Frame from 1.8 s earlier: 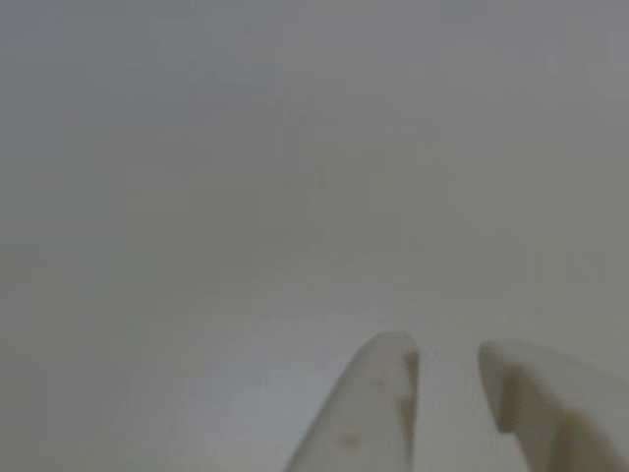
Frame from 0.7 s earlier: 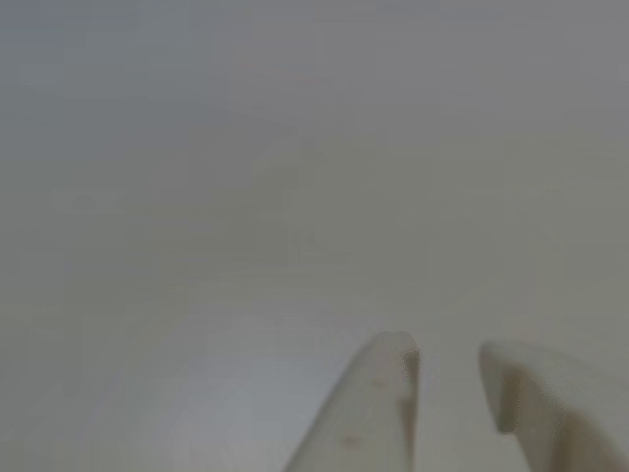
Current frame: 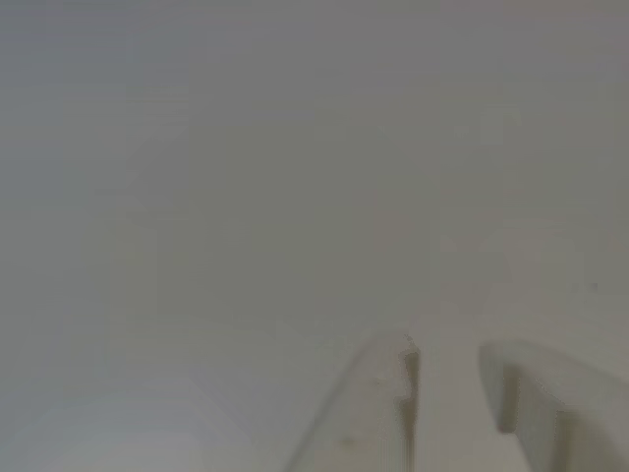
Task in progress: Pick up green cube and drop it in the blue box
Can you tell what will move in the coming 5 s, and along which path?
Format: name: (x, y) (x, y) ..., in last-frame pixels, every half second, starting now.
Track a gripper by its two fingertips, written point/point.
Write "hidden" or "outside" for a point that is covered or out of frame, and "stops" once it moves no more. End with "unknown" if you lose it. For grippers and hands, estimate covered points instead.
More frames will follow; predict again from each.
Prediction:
green cube: hidden hidden hidden hidden hidden (512, 178) (509, 161) (505, 144) (500, 244) (506, 329) (527, 412)

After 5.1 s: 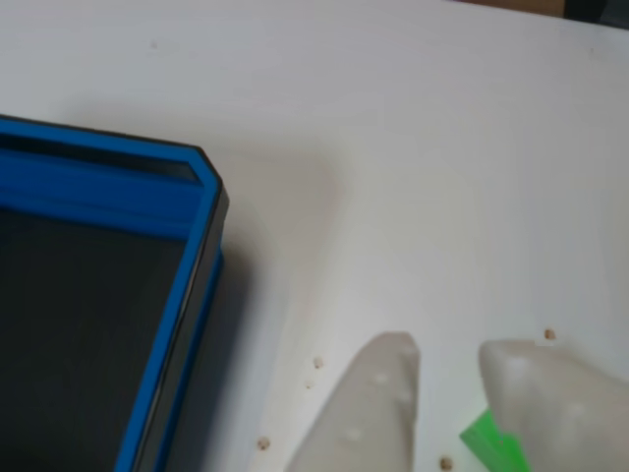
green cube: (532, 429) hidden (560, 412) (538, 355) (550, 304) (511, 332) (464, 319) (431, 278) (428, 275) (429, 273) (439, 264)
white robot gripper: (401, 336)/(488, 346) (401, 336)/(488, 346) (401, 336)/(488, 346) (401, 336)/(488, 346) (401, 336)/(488, 346) (401, 336)/(488, 346) (401, 336)/(488, 346) (401, 336)/(488, 346) (401, 336)/(488, 346) (401, 336)/(498, 347) (401, 336)/(545, 351)

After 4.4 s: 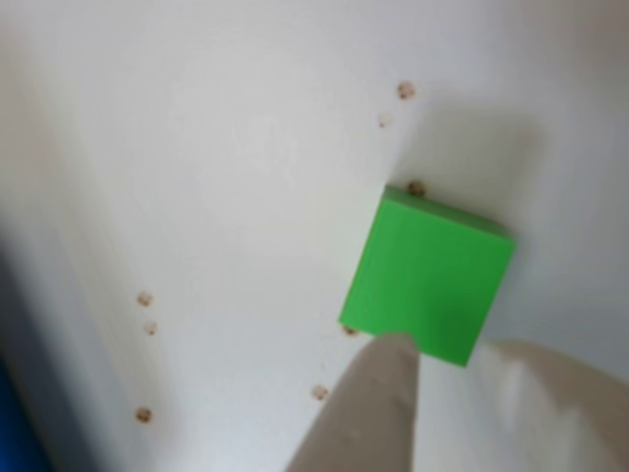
green cube: (428, 275) (437, 265) (446, 256) (455, 246) (432, 240) (481, 281) (543, 331) (555, 357) (583, 385) (558, 390) (544, 394)
white robot gripper: (401, 336)/(488, 346) (401, 336)/(535, 350) (401, 336)/(582, 355) (401, 336)/(627, 359) (401, 336)/(627, 361) (401, 336)/(627, 362) (401, 336)/(627, 362) (401, 336)/(627, 358) (401, 336)/(627, 352) (399, 336)/(627, 344) (398, 336)/(627, 339)

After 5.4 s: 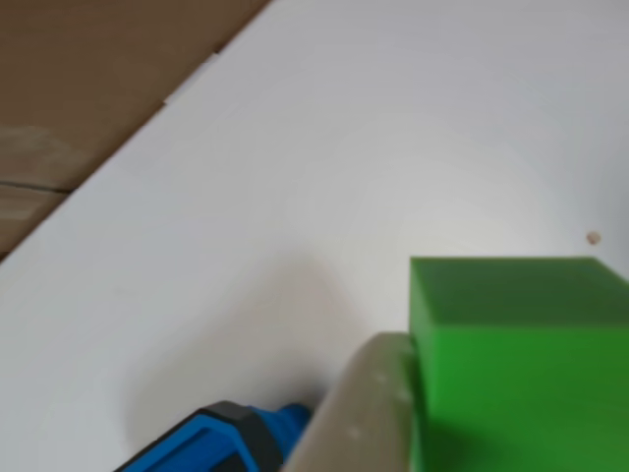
green cube: (544, 395) (544, 395) (544, 395) (544, 395) (544, 395) (544, 395) (544, 395) (544, 395) (544, 395) (490, 362) (423, 320)

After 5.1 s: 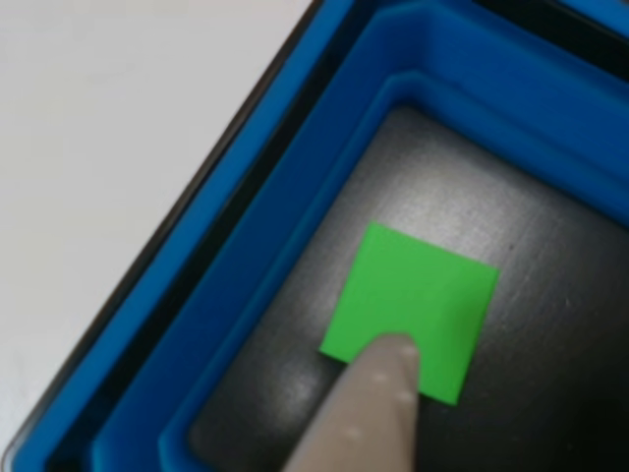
green cube: (410, 312) (397, 344) (381, 357) (363, 280) (359, 171) (360, 68) (364, 11) (494, 52) hidden hidden hidden
white robot gripper: (401, 336)/(627, 349) (401, 336)/(627, 349) (401, 336)/(627, 349) (401, 336)/(627, 349) (401, 336)/(604, 337) (401, 336)/(522, 344) (401, 336)/(488, 346) stops

